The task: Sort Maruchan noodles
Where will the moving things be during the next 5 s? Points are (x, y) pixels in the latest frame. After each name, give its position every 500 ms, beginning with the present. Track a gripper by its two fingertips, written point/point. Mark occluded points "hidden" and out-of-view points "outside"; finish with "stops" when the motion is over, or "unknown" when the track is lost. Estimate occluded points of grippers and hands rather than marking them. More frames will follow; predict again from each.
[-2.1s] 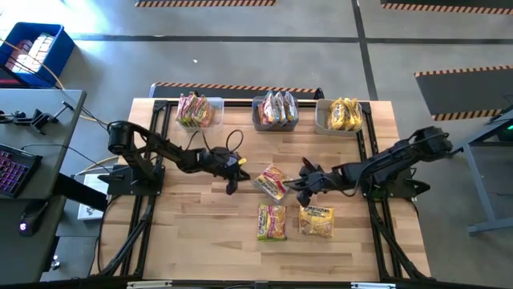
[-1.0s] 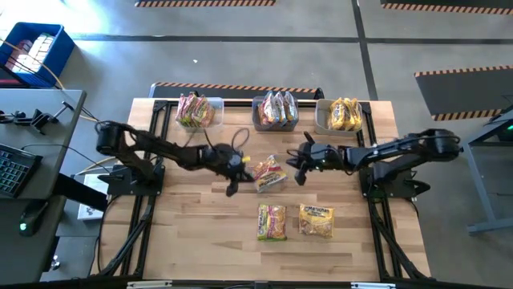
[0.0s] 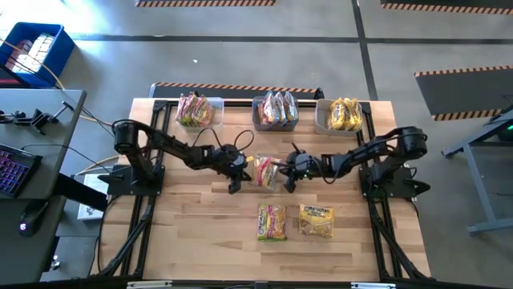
pink and white noodle packet: (266, 173) (262, 173) (262, 173) (259, 172) (258, 171) (256, 171) (256, 171) (255, 169) (259, 139) (265, 103) (262, 106)
robot's left gripper: (251, 180)/(251, 180) (258, 191)/(258, 191) (253, 179)/(253, 179) (252, 176)/(252, 176) (251, 178)/(251, 178) (248, 181)/(248, 181) (250, 182)/(250, 182) (249, 181)/(249, 181) (238, 167)/(238, 167) (233, 162)/(233, 162) (233, 163)/(233, 163)
robot's right gripper: (279, 172)/(279, 172) (285, 164)/(286, 162) (281, 177)/(286, 172) (265, 172)/(273, 169) (256, 174)/(263, 169) (256, 176)/(261, 171) (255, 176)/(260, 171) (256, 175)/(258, 173) (260, 144)/(262, 142) (266, 103)/(269, 102) (261, 107)/(265, 106)

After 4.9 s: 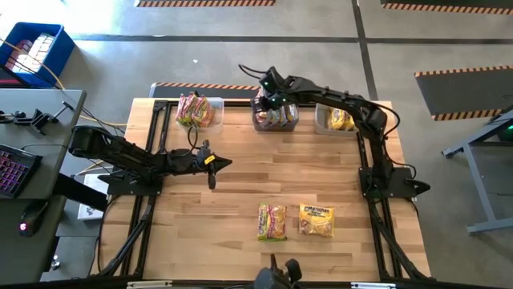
robot's left gripper: (233, 163)/(233, 163) (233, 163)/(233, 163) (233, 163)/(233, 163) (233, 163)/(233, 163) (233, 163)/(233, 163) (233, 163)/(233, 163) (233, 165)/(233, 165) (233, 168)/(233, 168) (239, 182)/(239, 183) (256, 199)/(255, 205) (266, 207)/(264, 215)
robot's right gripper: (261, 107)/(265, 106) (262, 106)/(266, 105) (260, 110)/(265, 108) (259, 101)/(267, 97) (261, 106)/(262, 106) (260, 103)/(261, 102) (255, 96)/(255, 96) (253, 109)/(253, 109) (272, 137)/(272, 137) (274, 157)/(274, 157) (274, 157)/(274, 157)

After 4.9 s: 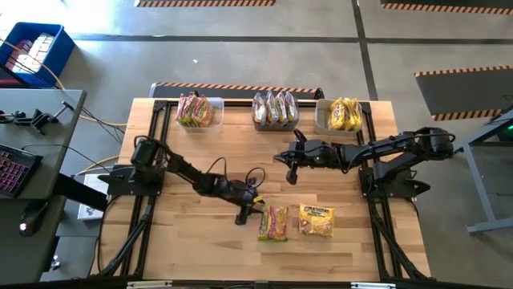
green and pink noodle packet: (273, 223) (277, 227) (279, 225) (273, 217) (265, 209) (253, 197) (245, 188) (245, 187) (247, 186) (246, 184) (234, 154)
robot's left gripper: (264, 205)/(263, 213) (267, 214)/(267, 214) (270, 209)/(270, 209) (270, 202)/(270, 202) (266, 193)/(266, 193) (247, 186)/(247, 188) (241, 183)/(242, 191) (242, 182)/(243, 193) (245, 184)/(245, 194) (245, 189)/(245, 194) (234, 168)/(234, 173)
robot's right gripper: (274, 157)/(274, 157) (276, 162)/(277, 161) (284, 203)/(284, 195) (281, 220)/(278, 213) (272, 213)/(271, 210) (262, 199)/(261, 195) (253, 195)/(251, 191) (252, 195)/(251, 191) (250, 193)/(249, 189) (249, 193)/(247, 186) (256, 179)/(255, 165)

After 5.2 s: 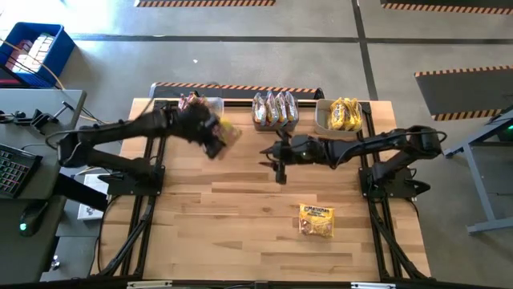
green and pink noodle packet: (225, 135) (220, 124) (215, 114) (213, 108) stops
robot's left gripper: (223, 143)/(225, 146) (207, 110)/(210, 112) (210, 108)/(213, 110) (208, 106)/(214, 109) (207, 103)/(211, 107) (212, 109)/(213, 110) (216, 101)/(216, 102) (220, 127)/(220, 127) (226, 156)/(226, 156) (236, 175)/(236, 175) (248, 182)/(247, 183)
robot's right gripper: (260, 163)/(260, 154) (260, 148)/(260, 147) (260, 147)/(260, 147) (260, 147)/(260, 147) (260, 148)/(260, 148) (258, 149)/(258, 149) (258, 148)/(258, 148) (258, 149)/(258, 149) (285, 191)/(285, 191) (331, 218)/(331, 218) (321, 233)/(321, 233)

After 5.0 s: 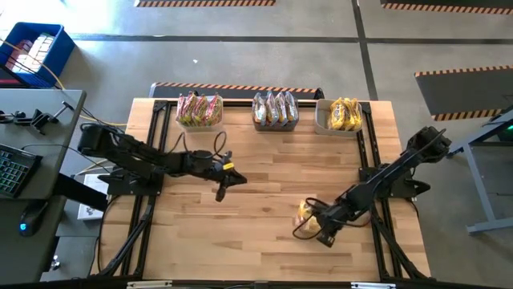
yellow noodle packet: (313, 219) (307, 215) (304, 210) (303, 205) stops
robot's left gripper: (246, 181)/(246, 182) (264, 191)/(263, 197) (277, 197)/(276, 205) (282, 193)/(281, 202) (287, 199)/(285, 208) (286, 204)/(286, 205) (287, 203)/(287, 203) (282, 199)/(282, 202) (280, 190)/(277, 197) (280, 184)/(279, 190) (282, 184)/(278, 193)
robot's right gripper: (324, 234)/(324, 234) (314, 228)/(314, 228) (311, 230)/(311, 230) (302, 223)/(302, 223) (300, 223)/(300, 223) (299, 226)/(299, 226) (308, 213)/(308, 213) (310, 210)/(310, 210) (309, 208)/(309, 208) stops

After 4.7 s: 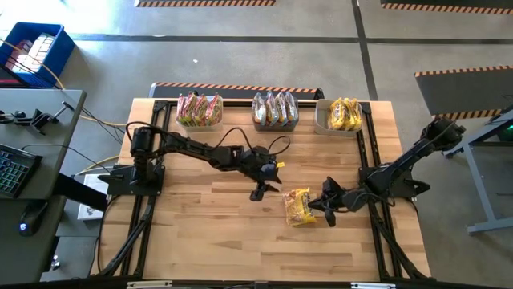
yellow noodle packet: (299, 206) (299, 206) (299, 206) (300, 207) (302, 208) (301, 208) (299, 206) (299, 202) (299, 195) (300, 185) (301, 176)
robot's left gripper: (281, 184)/(279, 191) (284, 187)/(281, 197) (285, 187)/(282, 197) (289, 190)/(285, 199) (290, 198)/(287, 204) (290, 200)/(290, 200) (290, 197)/(290, 197) (293, 195)/(293, 195) (300, 183)/(300, 183) (302, 162)/(302, 162) (299, 160)/(299, 160)
robot's right gripper: (308, 206)/(308, 206) (307, 206)/(307, 206) (307, 206)/(307, 206) (307, 206)/(307, 206) (307, 204)/(307, 203) (310, 208)/(312, 200) (311, 205)/(312, 197) (310, 200)/(310, 192) (308, 199)/(307, 189) (303, 186)/(303, 173) (303, 178)/(302, 172)

